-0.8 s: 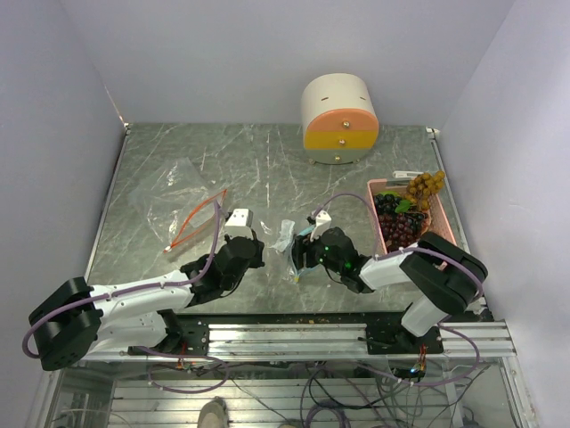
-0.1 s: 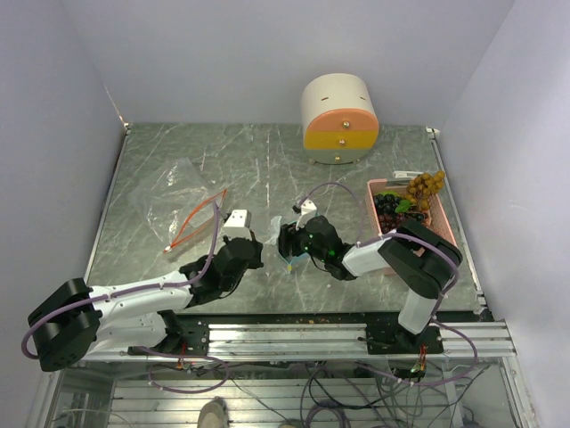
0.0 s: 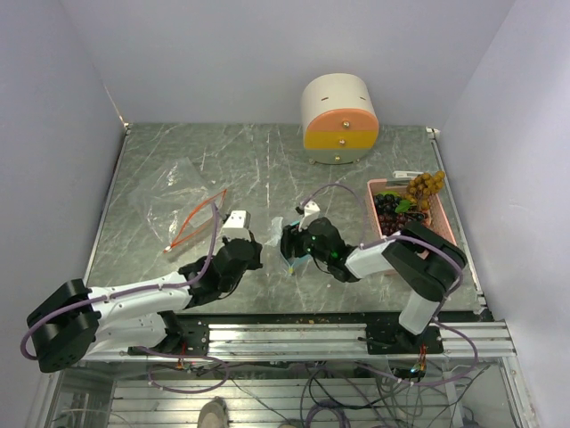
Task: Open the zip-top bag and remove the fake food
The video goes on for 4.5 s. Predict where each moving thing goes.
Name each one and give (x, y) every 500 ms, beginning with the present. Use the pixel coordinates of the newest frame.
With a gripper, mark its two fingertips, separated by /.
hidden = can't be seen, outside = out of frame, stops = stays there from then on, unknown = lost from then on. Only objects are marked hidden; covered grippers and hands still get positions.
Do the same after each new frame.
clear bag with blue zipper: (281, 244) (287, 244) (287, 244) (288, 245) (289, 245) (292, 246) (294, 247) (295, 247) (264, 215) (247, 196)
clear bag with orange zipper: (175, 203) (175, 203) (175, 203) (175, 203) (175, 203) (175, 203) (175, 203) (175, 203) (164, 199) (158, 196)
dark round fake fruit: hidden (338, 204) hidden hidden hidden hidden hidden (423, 256) hidden (423, 256)
robot's left gripper: (261, 245)/(261, 245) (257, 247)/(257, 247) (257, 248)/(257, 248) (258, 250)/(258, 250) (260, 250)/(260, 250) (262, 249)/(262, 249) (259, 247)/(259, 247) (240, 246)/(263, 243) (228, 244)/(251, 239) (221, 251)/(244, 246)
robot's right gripper: (276, 243)/(291, 236) (328, 207)/(345, 206) (390, 207)/(409, 215) (417, 218)/(434, 231) (418, 224)/(435, 238) (413, 222)/(438, 243) (372, 211)/(395, 215) (303, 248)/(322, 241) (259, 228)/(270, 224) (280, 195)/(306, 190)

